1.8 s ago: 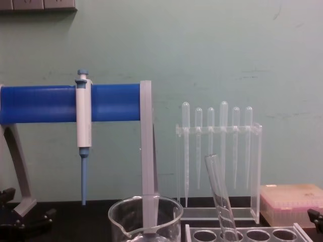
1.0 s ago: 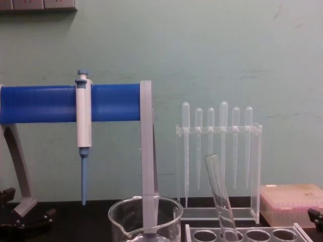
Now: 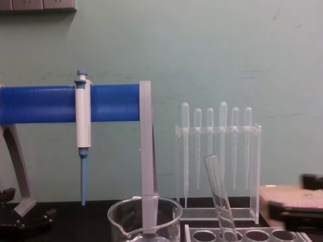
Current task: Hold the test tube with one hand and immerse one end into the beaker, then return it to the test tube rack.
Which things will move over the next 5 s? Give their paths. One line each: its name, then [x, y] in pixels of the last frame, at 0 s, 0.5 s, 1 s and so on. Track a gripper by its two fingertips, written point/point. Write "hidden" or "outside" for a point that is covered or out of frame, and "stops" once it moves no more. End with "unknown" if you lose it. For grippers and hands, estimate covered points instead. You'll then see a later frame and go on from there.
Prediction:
glass test tube: [227, 223] [227, 223] [227, 223] [228, 216] [230, 184] [231, 165] stops
robot's right gripper: [271, 212]/[302, 182] [205, 220]/[234, 191] [203, 207]/[224, 189] [214, 189]/[222, 183] [220, 149]/[228, 145] [224, 128]/[232, 125] stops

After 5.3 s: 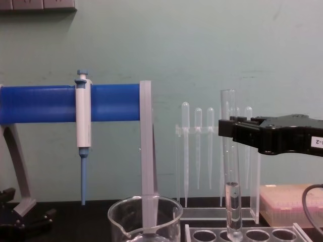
glass test tube: [231, 166] [231, 166] [208, 153] [170, 132] [152, 154] [147, 206] [147, 215] stops
robot's right gripper: [224, 129]/[232, 126] [224, 129]/[232, 126] [225, 122]/[233, 119] [172, 81]/[181, 79] [135, 129]/[144, 125] [136, 179]/[146, 174] [140, 178]/[149, 173] stops

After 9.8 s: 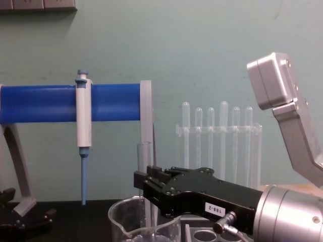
glass test tube: [147, 214] [147, 214] [147, 214] [147, 214] [147, 214] [147, 214] [147, 213] [146, 178] [166, 113] [233, 144] [237, 168]
robot's right gripper: [139, 179]/[148, 174] [139, 179]/[148, 174] [139, 179]/[148, 174] [139, 179]/[148, 174] [139, 179]/[148, 174] [139, 179]/[148, 174] [139, 179]/[148, 174] [136, 153]/[145, 148] [158, 60]/[168, 57] [237, 100]/[247, 97] [232, 136]/[241, 132]

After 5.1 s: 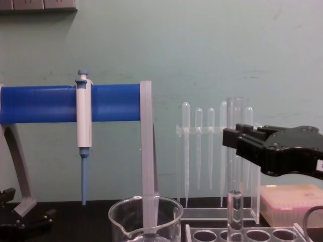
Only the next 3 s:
glass test tube: [235, 172] [229, 182] [227, 204] [226, 212] [225, 220] [225, 224] [225, 224]
robot's right gripper: [228, 138]/[237, 134] [220, 148]/[228, 143] [216, 171]/[225, 166] [214, 191]/[223, 185] [216, 210]/[242, 190] [306, 215]/outside [321, 220]/outside

